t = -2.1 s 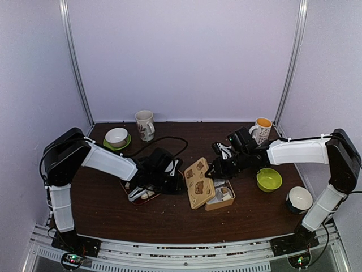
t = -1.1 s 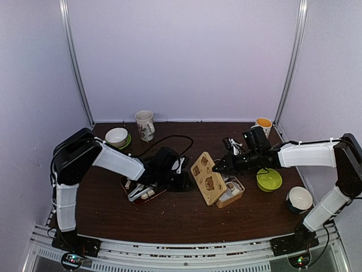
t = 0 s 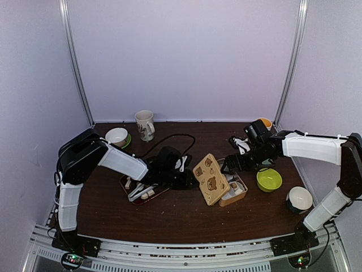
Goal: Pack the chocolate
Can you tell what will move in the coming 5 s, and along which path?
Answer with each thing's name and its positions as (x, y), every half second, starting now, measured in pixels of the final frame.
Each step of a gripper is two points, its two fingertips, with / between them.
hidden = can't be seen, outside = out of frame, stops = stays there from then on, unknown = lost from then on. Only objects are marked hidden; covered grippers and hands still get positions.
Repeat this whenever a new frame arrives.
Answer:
tan bear-print tin lid: (211, 179) (212, 180) (213, 181) (213, 181) (211, 180) (207, 179) (201, 179) (196, 180) stops
tan tin box with chocolates: (228, 182) (233, 181) (235, 180) (235, 180) (231, 181) (221, 183) (215, 185) (209, 186) (205, 187) (204, 188) (203, 189)
robot's left gripper: (197, 185)/(199, 185) (197, 185)/(199, 185) (197, 185)/(199, 185) (197, 185)/(199, 185) (197, 185)/(200, 184) (196, 185)/(199, 185) (195, 186)/(198, 186) (190, 181)/(196, 180) (192, 179)/(199, 178) (200, 181)/(207, 182) (202, 184)/(209, 186)
robot's right gripper: (221, 171)/(238, 168) (221, 176)/(237, 172) (224, 178)/(239, 177) (237, 164)/(250, 163) (235, 177)/(243, 177) (223, 182)/(230, 182) (220, 181)/(227, 182) (213, 189)/(220, 190) (211, 190)/(218, 192) (211, 190)/(216, 192) (215, 176)/(221, 178)

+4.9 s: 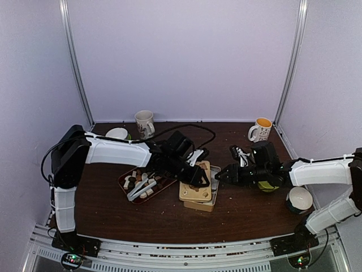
tan bear-print tin lid: (196, 181) (190, 178) (185, 175) (183, 175) (183, 175) (184, 174) (185, 173) (192, 181) (196, 181) (197, 174) (207, 167)
tan tin box with chocolates: (203, 189) (203, 189) (203, 189) (203, 189) (203, 189) (203, 189) (203, 189) (204, 189) (208, 189) stops
robot's left gripper: (202, 184)/(209, 186) (199, 187)/(206, 189) (172, 167)/(184, 168) (159, 173)/(171, 174) (159, 174)/(171, 175) (158, 174)/(169, 175) (157, 174)/(169, 176) (161, 173)/(172, 174) (169, 178)/(179, 178) (171, 176)/(180, 176) (177, 177)/(187, 177)
robot's right gripper: (215, 177)/(221, 179) (210, 170)/(216, 172) (205, 168)/(213, 171) (194, 172)/(202, 179) (195, 174)/(201, 181) (193, 172)/(197, 176) (195, 167)/(197, 169) (200, 173)/(201, 174) (204, 173)/(205, 174) (202, 165)/(203, 166) (214, 157)/(214, 157)

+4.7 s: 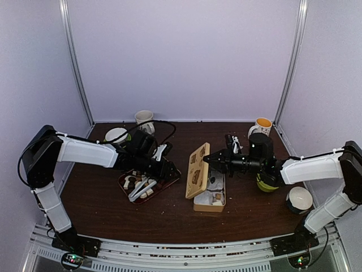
tan bear-print tin lid: (198, 171) (209, 173) (213, 181) (213, 182) (211, 182) (209, 184) (208, 187) (206, 191) stops
tan tin box with chocolates: (210, 189) (210, 189) (210, 189) (210, 189) (210, 189) (209, 190) (208, 193) (206, 196) stops
robot's left gripper: (171, 176)/(180, 176) (182, 180)/(191, 180) (186, 177)/(195, 177) (188, 178)/(198, 177) (191, 181)/(200, 181) (192, 183)/(201, 182) (190, 188)/(199, 187) (186, 192)/(196, 191) (182, 185)/(194, 185) (171, 170)/(187, 170) (188, 170)/(199, 170)
robot's right gripper: (204, 159)/(204, 160) (218, 166)/(218, 166) (227, 177)/(230, 181) (228, 180)/(233, 184) (222, 180)/(226, 183) (219, 185)/(224, 187) (217, 191)/(222, 192) (215, 196)/(223, 198) (217, 192)/(229, 193) (227, 175)/(244, 179) (218, 179)/(230, 182)

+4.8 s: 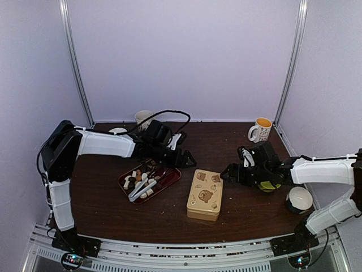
tan bear-print tin lid: (205, 191) (205, 192) (204, 195) (202, 198) (200, 199) (200, 199) (200, 199) (199, 196) (201, 189) (200, 186) (200, 186)
tan tin box with chocolates: (205, 197) (205, 197) (204, 200) (202, 203) (200, 205) (200, 205) (200, 204) (199, 202) (201, 194) (200, 192) (200, 192)
robot's left gripper: (183, 165)/(196, 165) (191, 175)/(200, 174) (191, 179)/(198, 178) (179, 190)/(187, 190) (172, 187)/(186, 186) (175, 166)/(187, 167) (184, 174)/(194, 176) (183, 181)/(192, 182) (179, 179)/(190, 179) (175, 178)/(188, 178) (170, 170)/(184, 171)
robot's right gripper: (220, 176)/(235, 179) (215, 182)/(225, 185) (213, 185)/(220, 188) (202, 186)/(210, 187) (207, 179)/(221, 179) (221, 203)/(229, 201) (218, 229)/(218, 229) (216, 219)/(217, 219) (220, 207)/(220, 207) (226, 200)/(226, 200) (225, 194)/(232, 198)

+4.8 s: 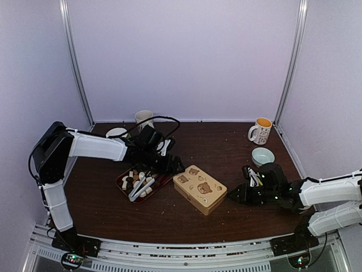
robot's left gripper: (170, 170)/(184, 171) (179, 167)/(188, 168) (182, 176)/(189, 177) (183, 174)/(190, 175) (183, 173)/(190, 174) (181, 172)/(188, 173) (176, 174)/(187, 177) (176, 179)/(176, 179) (178, 181)/(178, 181) (181, 184)/(181, 184) (184, 179)/(184, 179)
robot's right gripper: (227, 196)/(231, 198) (224, 191)/(231, 198) (218, 191)/(224, 198) (218, 192)/(221, 197) (218, 192)/(220, 196) (215, 191)/(219, 194) (223, 185)/(231, 187) (206, 192)/(206, 192) (206, 202)/(206, 202) (215, 191)/(215, 191) (224, 190)/(224, 190)

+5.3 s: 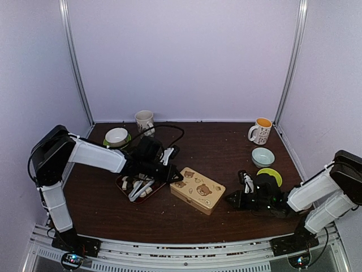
robot's left gripper: (182, 178)/(182, 178) (182, 190)/(183, 190) (184, 191)/(184, 191) (187, 188)/(187, 188) (189, 191)/(189, 191) (197, 195)/(197, 195) (198, 205)/(198, 205) (171, 174)/(171, 174) (142, 164)/(142, 164) (103, 147)/(124, 148) (75, 142)/(97, 144)
robot's right gripper: (225, 198)/(225, 198) (212, 173)/(212, 173) (195, 166)/(195, 166) (188, 170)/(188, 170) (198, 178)/(198, 179) (208, 182)/(208, 182) (211, 185)/(211, 185) (223, 172)/(223, 172) (248, 154)/(248, 154) (265, 143)/(285, 141) (272, 147)/(293, 146)

